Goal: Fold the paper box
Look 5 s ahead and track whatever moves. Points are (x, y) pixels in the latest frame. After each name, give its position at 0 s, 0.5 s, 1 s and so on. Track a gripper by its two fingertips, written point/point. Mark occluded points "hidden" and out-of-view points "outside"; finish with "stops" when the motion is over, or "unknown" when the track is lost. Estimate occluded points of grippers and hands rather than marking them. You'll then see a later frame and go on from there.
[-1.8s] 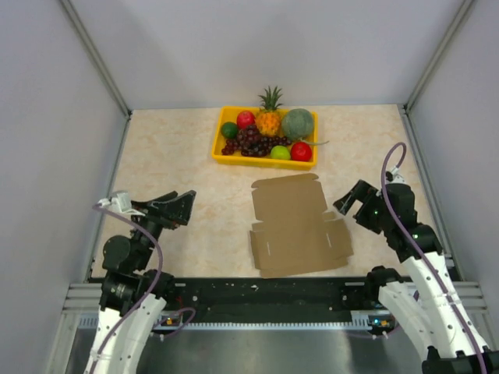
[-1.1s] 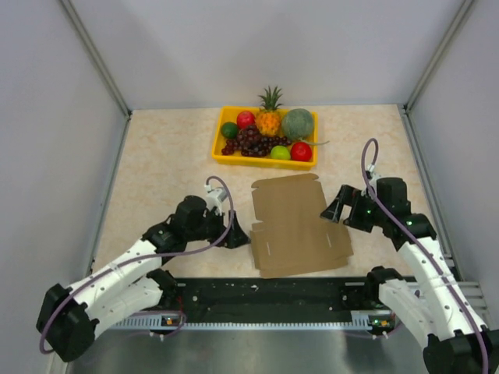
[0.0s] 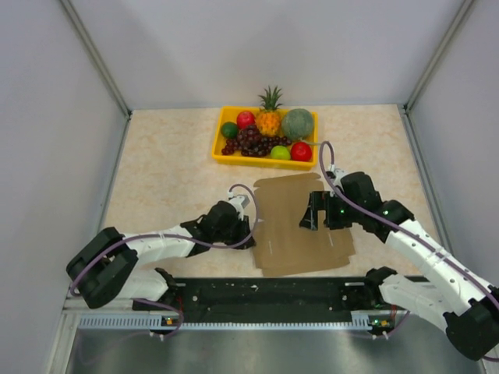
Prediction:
brown cardboard box blank: (300, 226) (301, 228) (302, 223) (302, 224) (302, 223) (299, 213) (298, 204) (299, 203) (297, 204) (284, 200) (282, 212)
robot's left gripper: (253, 242)/(255, 243) (253, 236)/(253, 236) (252, 222)/(252, 222) (248, 215)/(248, 215) (248, 213)/(248, 213) (217, 184)/(238, 203) (218, 187)/(235, 193) (241, 180)/(249, 193) (253, 190)/(253, 190) (248, 195)/(248, 195) (248, 208)/(248, 208)
robot's right gripper: (300, 224)/(323, 222) (289, 220)/(306, 211) (267, 196)/(271, 172) (263, 207)/(260, 192) (254, 209)/(254, 207) (266, 180)/(266, 179) (297, 162)/(297, 162) (298, 167)/(298, 166) (298, 164)/(298, 164) (298, 174)/(310, 156) (287, 175)/(297, 154)

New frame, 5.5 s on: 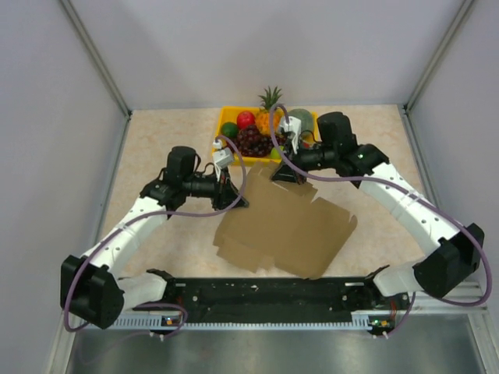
brown cardboard box blank: (281, 224) (298, 203) (299, 200) (301, 197) (302, 191) (289, 197) (282, 205) (282, 209) (281, 210) (287, 217) (293, 223)
robot's left gripper: (247, 201)/(248, 203) (212, 185)/(229, 194) (234, 190)/(246, 196) (264, 184)/(268, 190) (261, 180)/(261, 180) (248, 192)/(248, 192) (246, 200)/(246, 200) (246, 203)/(246, 203) (240, 190)/(244, 199) (231, 156)/(242, 168) (245, 178)/(252, 185)
robot's right gripper: (270, 178)/(271, 177) (311, 161)/(311, 161) (318, 162)/(318, 162) (318, 167)/(318, 167) (319, 170)/(333, 163) (342, 154)/(371, 136) (290, 163)/(298, 139) (276, 174)/(276, 160) (273, 169)/(273, 168) (280, 179)/(280, 179) (296, 182)/(296, 182)

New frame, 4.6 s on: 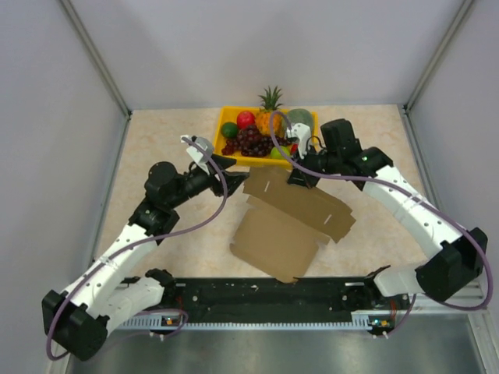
robot's left gripper: (236, 160)/(248, 172) (244, 181)/(250, 187) (251, 202)/(262, 205) (262, 194)/(266, 196) (251, 191)/(261, 192) (257, 195)/(263, 198) (258, 161)/(271, 173) (269, 171)/(274, 177) (279, 178)/(284, 184) (283, 178)/(289, 183) (248, 189)/(259, 198)
robot's right gripper: (287, 181)/(287, 181) (298, 186)/(298, 186) (295, 185)/(296, 184) (293, 185)/(293, 185) (293, 185)/(293, 185) (291, 186)/(291, 185) (288, 188)/(288, 187) (287, 188)/(288, 188) (287, 188)/(288, 188) (288, 188)/(288, 187) (291, 187)/(291, 187)

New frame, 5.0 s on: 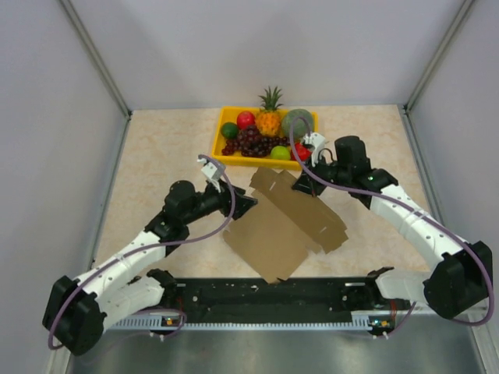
robot's left gripper: (245, 190)/(256, 199) (243, 198)/(251, 200) (251, 191)/(253, 192) (250, 192)/(253, 193) (256, 197)/(257, 198) (263, 204)/(266, 206) (238, 186)/(248, 190) (242, 192)/(251, 193) (256, 197)/(262, 199) (244, 191)/(254, 193) (240, 194)/(249, 197)
robot's right gripper: (291, 187)/(291, 187) (288, 188)/(288, 188) (288, 188)/(288, 187) (288, 186)/(288, 186) (289, 185)/(289, 184) (284, 187)/(284, 187) (286, 189)/(287, 189) (286, 190)/(286, 190) (286, 190)/(286, 190) (285, 192)/(286, 192) (281, 195)/(281, 194)

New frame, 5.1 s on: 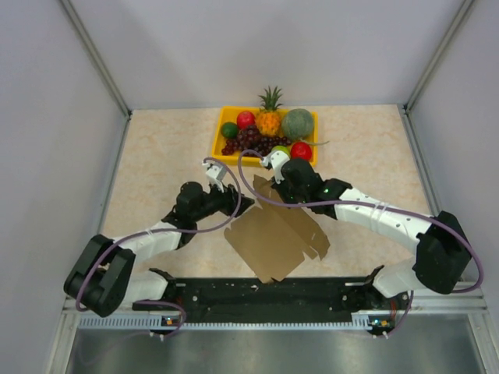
robot's left gripper: (244, 195)/(253, 200) (249, 181)/(260, 190) (261, 181)/(261, 181) (262, 182)/(262, 182) (261, 181)/(261, 181) (261, 181)/(261, 181) (261, 180)/(261, 180) (250, 182)/(255, 185) (239, 183)/(240, 184) (251, 201)/(251, 201) (254, 205)/(254, 205)
robot's right gripper: (281, 194)/(281, 194) (278, 196)/(278, 196) (276, 199)/(279, 196) (279, 198)/(285, 194) (287, 199)/(290, 196) (289, 199)/(290, 198) (292, 202)/(293, 201) (297, 202)/(297, 202) (296, 200)/(296, 200) stops

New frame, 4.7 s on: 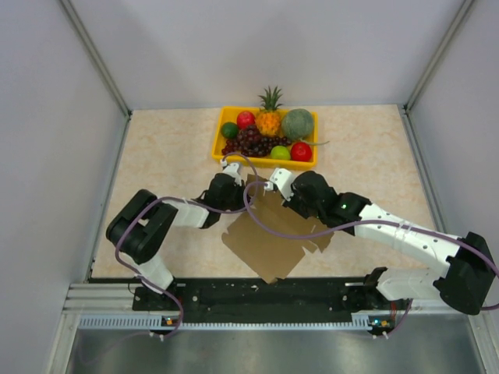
robot's left gripper: (252, 200)/(252, 200) (255, 204)/(255, 204) (259, 201)/(259, 201) (234, 204)/(237, 205) (230, 164)/(235, 164) (249, 185)/(251, 185) (255, 195)/(256, 196) (257, 196)/(261, 199) (259, 192)/(261, 196) (253, 192)/(255, 197) (246, 184)/(249, 188)

